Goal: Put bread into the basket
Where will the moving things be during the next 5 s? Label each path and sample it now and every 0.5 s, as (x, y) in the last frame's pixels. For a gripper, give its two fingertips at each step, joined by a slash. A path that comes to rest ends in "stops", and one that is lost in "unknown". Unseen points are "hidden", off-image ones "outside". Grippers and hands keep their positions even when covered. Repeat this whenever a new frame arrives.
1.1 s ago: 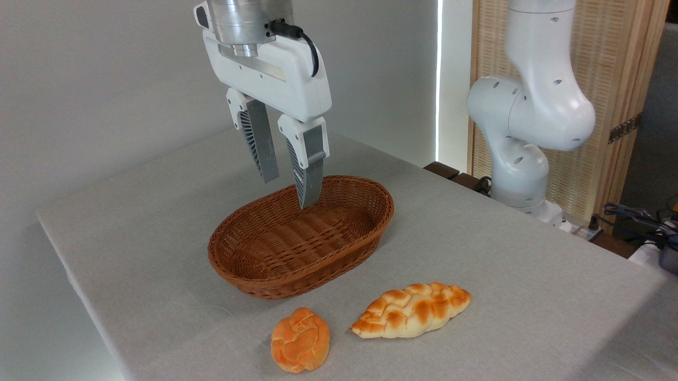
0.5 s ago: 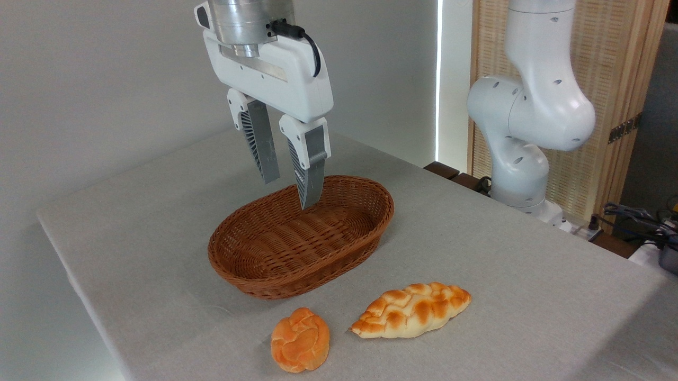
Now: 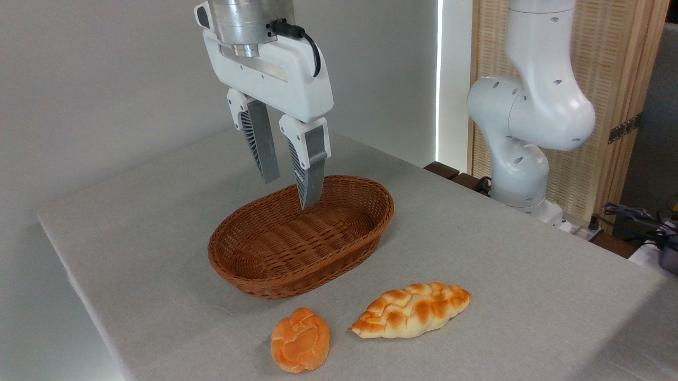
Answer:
white gripper with gray fingers: (272, 180)/(310, 206) (275, 182)/(314, 207) (322, 178)/(359, 204) (392, 194)/(429, 229) (397, 249)/(428, 284) (420, 268)/(450, 306) (416, 278)/(444, 319) (414, 286)/(442, 325) (412, 294)/(440, 331) (414, 297)/(438, 327) (416, 299)/(436, 319)

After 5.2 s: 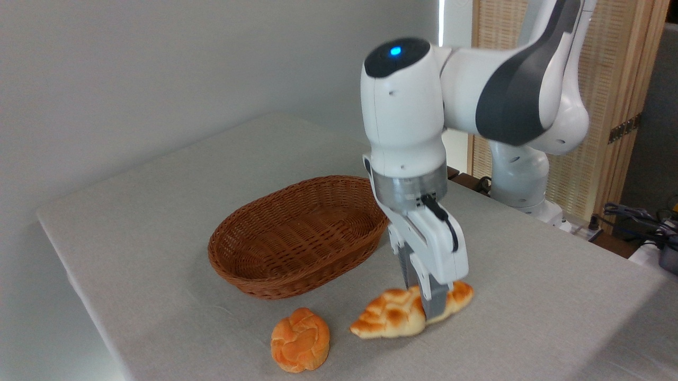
long braided bread: (411, 310) (348, 269) (285, 228) (264, 215) (271, 220) (279, 224) (289, 238) (299, 253) stops
white gripper with gray fingers: (416, 300)/(435, 316) (354, 259)/(371, 273) (292, 217)/(307, 230) (271, 204)/(286, 216) (279, 208)/(294, 221) (286, 213)/(302, 226) (281, 210)/(302, 226) (269, 199)/(300, 220) (261, 182)/(298, 207) (253, 174)/(291, 199) (254, 175)/(293, 200)

